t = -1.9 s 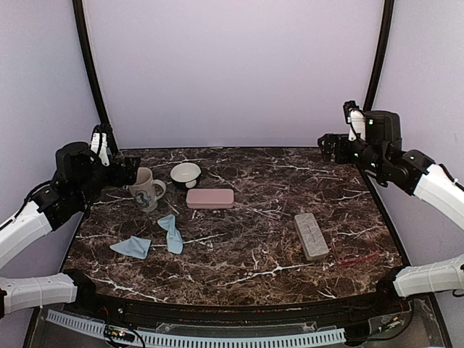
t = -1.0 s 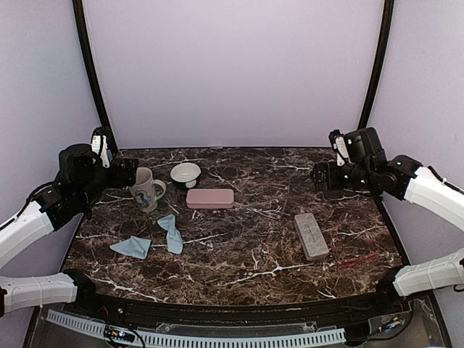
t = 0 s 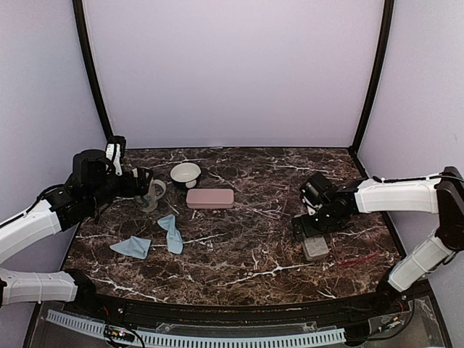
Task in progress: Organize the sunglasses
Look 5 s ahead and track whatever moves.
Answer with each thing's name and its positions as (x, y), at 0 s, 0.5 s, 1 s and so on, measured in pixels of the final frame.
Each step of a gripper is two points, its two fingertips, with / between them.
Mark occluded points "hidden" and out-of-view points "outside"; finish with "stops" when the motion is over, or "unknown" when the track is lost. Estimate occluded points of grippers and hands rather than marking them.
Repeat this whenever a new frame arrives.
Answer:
grey glasses case with green lining: (311, 236) (306, 236) (297, 233) (262, 211) (238, 212) (226, 214) (225, 216) (226, 217) (226, 219) (226, 222) (226, 224)
robot's left gripper: (126, 172)/(153, 172) (131, 174)/(158, 176) (144, 180)/(168, 185) (188, 194)/(203, 209) (213, 203)/(216, 222) (219, 206)/(215, 226) (221, 205)/(216, 222) (221, 207)/(217, 221) (221, 211)/(217, 224) (221, 214)/(217, 227) (221, 216)/(217, 229)
robot's right gripper: (295, 235)/(322, 227) (300, 243)/(320, 236) (289, 243)/(306, 234) (252, 216)/(263, 207) (230, 223)/(237, 211) (227, 227)/(230, 214) (226, 230)/(228, 217) (226, 230)/(228, 217) (224, 232)/(230, 217) (226, 229)/(231, 215) (226, 227)/(231, 215)

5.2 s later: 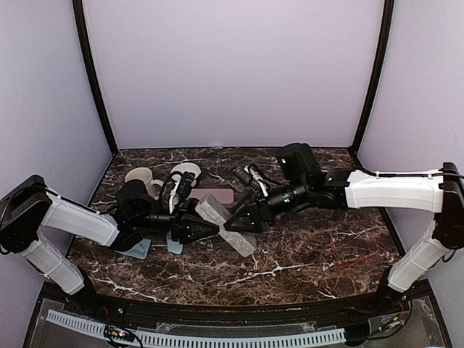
grey glasses case with green lining: (226, 225) (226, 225) (226, 225) (227, 225) (228, 224) (229, 224) (232, 221) (235, 222) (236, 221) (253, 219) (248, 231)
robot's left gripper: (221, 216)/(217, 230) (222, 217)/(217, 230) (222, 217)/(218, 230) (222, 218)/(218, 231) (220, 215)/(216, 229) (219, 222)/(214, 236) (220, 218)/(217, 233) (223, 222)/(221, 235) (224, 221)/(222, 234) (209, 227)/(214, 244) (168, 203)/(192, 209)
robot's right gripper: (226, 227)/(231, 215) (227, 230)/(231, 217) (228, 232)/(231, 219) (228, 231)/(231, 221) (233, 221)/(231, 216) (246, 210)/(248, 209) (245, 212)/(250, 205) (244, 218)/(249, 210) (247, 214)/(249, 210) (262, 212)/(264, 208) (257, 218)/(259, 214)

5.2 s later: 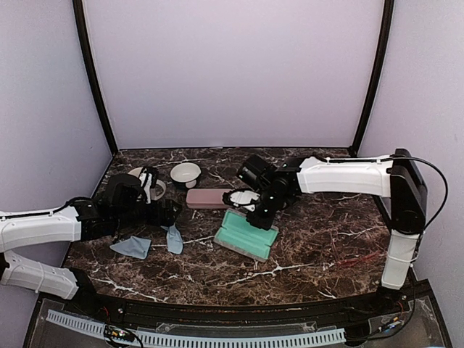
grey glasses case with green lining: (246, 236) (245, 239) (245, 242) stops
light blue cleaning cloth: (172, 233) (172, 233) (172, 233) (172, 233) (172, 233) (173, 233) (182, 233) (222, 274) (236, 289) (227, 289) (223, 286)
robot's left gripper: (157, 205)/(181, 207) (151, 215)/(176, 217) (155, 216)/(179, 219) (168, 218)/(179, 220) (172, 223)/(179, 224) (174, 227)/(176, 227) (187, 223)/(187, 223) (220, 265)/(220, 265) (218, 280)/(218, 281) (204, 288)/(204, 288) (199, 272)/(199, 272)
robot's right gripper: (253, 224)/(254, 220) (249, 231)/(250, 226) (246, 238)/(250, 221) (239, 232)/(245, 215) (238, 233)/(245, 216) (239, 234)/(245, 217) (242, 220)/(250, 204) (250, 199)/(262, 188) (263, 204)/(276, 196) (253, 242)/(264, 233) (245, 279)/(255, 268)

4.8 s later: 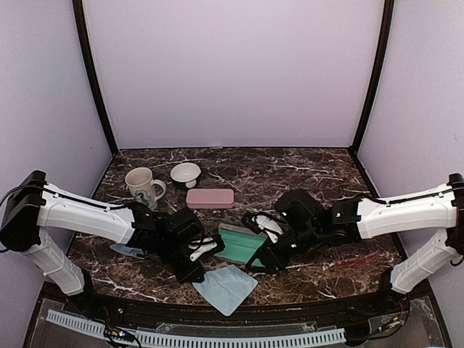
light blue cleaning cloth: (226, 289) (219, 284) (218, 283) (218, 283) (218, 283) (218, 283) (218, 283) (218, 283) (218, 282) (219, 280) (222, 282)
robot's left gripper: (202, 280)/(202, 280) (197, 270)/(198, 271) (190, 259)/(200, 269) (183, 255)/(193, 265) (198, 273)/(205, 286) (211, 296)/(213, 311) (217, 299)/(218, 314) (219, 302)/(220, 309) (220, 306)/(220, 307) (219, 296)/(219, 296) (209, 282)/(210, 283)
robot's right gripper: (247, 267)/(256, 256) (246, 287)/(255, 277) (244, 290)/(252, 282) (245, 288)/(249, 283) (247, 285)/(247, 285) (245, 270)/(245, 270) (245, 273)/(246, 273) (244, 270)/(244, 270) (245, 271)/(245, 271) (244, 273)/(245, 273) (243, 259)/(243, 259)

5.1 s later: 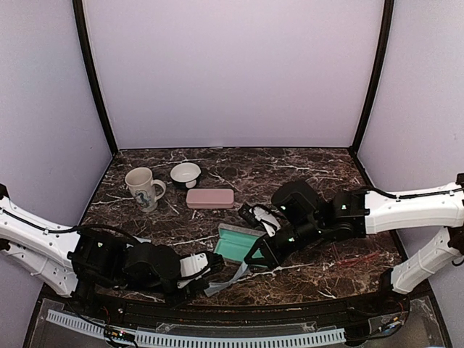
light blue cleaning cloth: (223, 283) (225, 288) (217, 288) (207, 286) (204, 283) (195, 272) (192, 269) stops
robot's left gripper: (207, 286)/(207, 286) (205, 291)/(205, 291) (195, 284)/(195, 285) (185, 272)/(185, 272) (184, 267)/(184, 267) (177, 247)/(177, 248) (181, 246)/(181, 246) (175, 253)/(175, 253) (173, 255)/(173, 256) stops
robot's right gripper: (246, 261)/(246, 261) (246, 269)/(246, 269) (242, 269)/(242, 269) (231, 257)/(231, 257) (221, 260)/(229, 257) (224, 276)/(233, 273) (217, 274)/(226, 271) (209, 274)/(217, 271) (197, 270)/(205, 266) (195, 269)/(202, 265) (191, 270)/(198, 266)

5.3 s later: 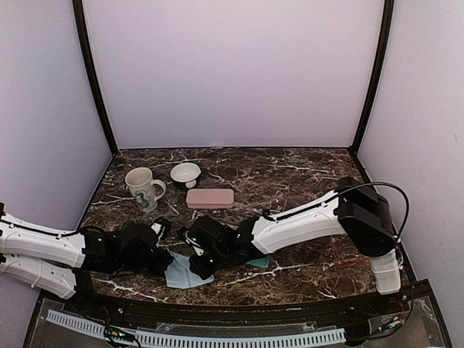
robot's left gripper: (172, 259)/(172, 259) (171, 261)/(171, 261) (170, 262)/(171, 262) (172, 262)/(172, 263) (175, 262)/(176, 262) (178, 263)/(179, 263) (176, 269)/(176, 269) (177, 278)/(177, 278) (178, 284)/(178, 284) stops
robot's right gripper: (192, 271)/(197, 267) (194, 270)/(196, 268) (195, 269)/(195, 269) (199, 267)/(199, 267) (202, 261)/(202, 261) (204, 264)/(204, 264) (206, 263)/(207, 263) (211, 267)/(211, 267) (213, 269)/(213, 268) (213, 270)/(213, 270) (214, 273)/(214, 273)

